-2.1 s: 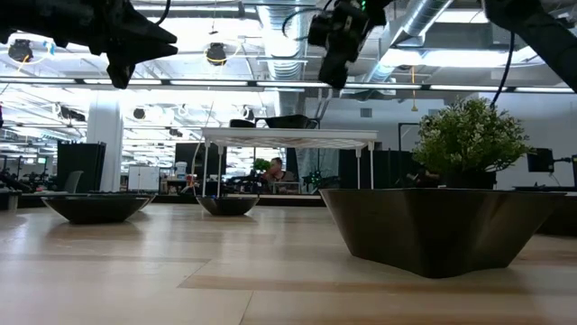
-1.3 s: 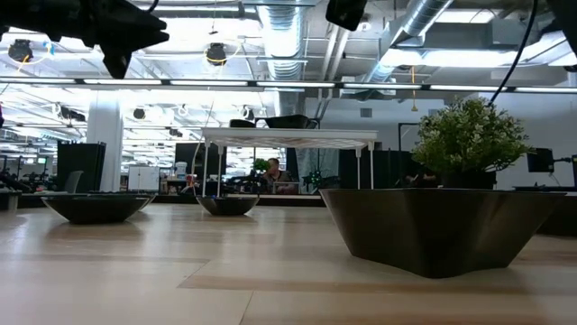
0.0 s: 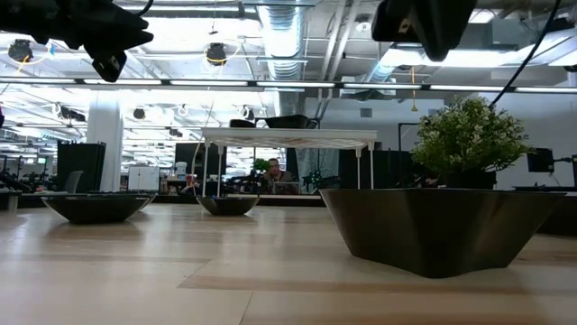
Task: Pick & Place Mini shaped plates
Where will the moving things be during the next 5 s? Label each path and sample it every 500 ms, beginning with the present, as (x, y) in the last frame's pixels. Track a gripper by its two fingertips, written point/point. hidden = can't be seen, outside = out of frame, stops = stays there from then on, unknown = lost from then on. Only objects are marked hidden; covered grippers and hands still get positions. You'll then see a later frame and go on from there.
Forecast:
black star-shaped plate: (442, 230) (442, 230) (442, 230) (442, 230) (442, 230) (442, 230) (442, 231) (400, 175) (347, 105) (294, 35) (297, 60)
robot's right gripper: (445, 52)/(437, 64) (417, 66)/(409, 79) (427, 129)/(410, 147) (406, 154)/(391, 169) (397, 174)/(378, 187) (423, 214)/(400, 223) (414, 218)/(409, 220) (382, 155)/(381, 155) (311, 43)/(311, 43) (295, 50)/(295, 50) (300, 68)/(300, 68)

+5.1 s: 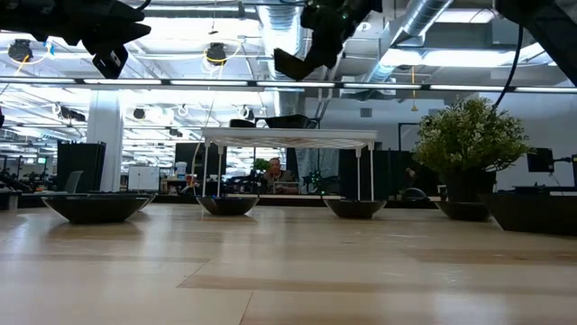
black star-shaped plate: (297, 64) (292, 81) (286, 89) (286, 98) (290, 109) (289, 111) (289, 116) (289, 121) stops
robot's right gripper: (301, 71)/(301, 71) (300, 96)/(300, 96) (295, 94)/(295, 94) (306, 102)/(306, 102) (308, 116)/(308, 116) (307, 114)/(307, 114) (307, 113)/(309, 115) (311, 109)/(313, 112) (332, 66)/(334, 70) outside (385, 19)/(387, 26)

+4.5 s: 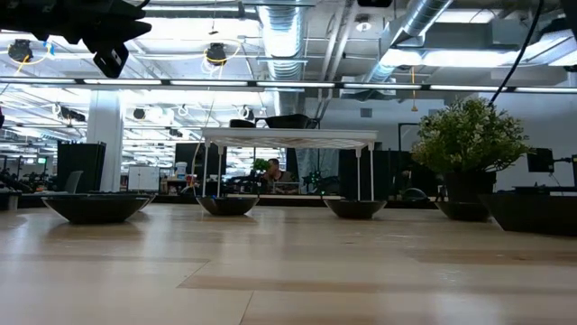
black star-shaped plate: (538, 213) (538, 213) (538, 213) (538, 213) (538, 213) (538, 213) (538, 213) (538, 213) (530, 213) (510, 181) (433, 100)
robot's right gripper: outside (385, 19)/(387, 26) (463, 48)/(466, 53) (498, 79)/(502, 84) (510, 118)/(514, 121) (542, 153)/(550, 157) (552, 194)/(560, 197) (551, 210)/(557, 213) (549, 211)/(550, 211) (526, 181)/(527, 181) (443, 94)/(443, 95)

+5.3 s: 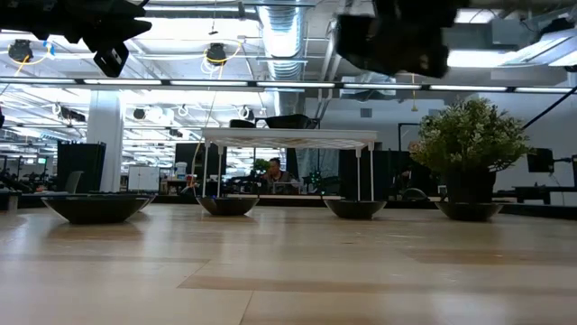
black star-shaped plate: (379, 45) (342, 64) (313, 80) (295, 92) (297, 102) (296, 104) (295, 106) (294, 108) (290, 120) stops
robot's right gripper: (389, 57)/(389, 57) (344, 57)/(344, 57) (318, 78)/(318, 78) (301, 93)/(301, 93) (303, 102)/(303, 102) (300, 109)/(300, 109) (302, 109)/(302, 109) (304, 110)/(304, 110) (304, 109)/(304, 112) (312, 113)/(312, 115) (320, 75)/(319, 80)

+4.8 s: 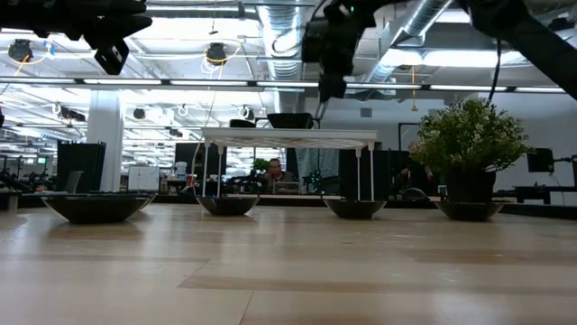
robot's left gripper: (154, 46)/(149, 37) (154, 47)/(149, 37) (154, 47)/(149, 37) (154, 46)/(149, 36) (148, 39)/(140, 29) (139, 25)/(131, 13) (136, 19)/(127, 8) stops
robot's right gripper: (321, 100)/(321, 103) (330, 31)/(328, 37) (425, 20)/(421, 30) (540, 43)/(535, 56) outside outside outside outside outside outside outside

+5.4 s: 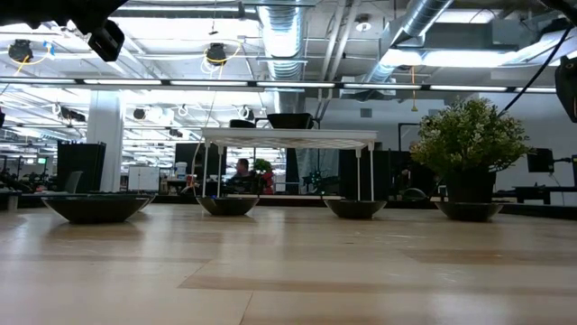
black star-shaped plate: hidden hidden (362, 18) (331, 20) (310, 35) (296, 69) (296, 95) stops
robot's right gripper: outside outside (420, 53)/(420, 53) (324, 15)/(324, 15) (326, 40)/(326, 40) (296, 61)/(296, 61) (303, 99)/(303, 99) (305, 97)/(305, 97) (304, 97)/(304, 97) (311, 103)/(311, 103) (308, 101)/(308, 101)

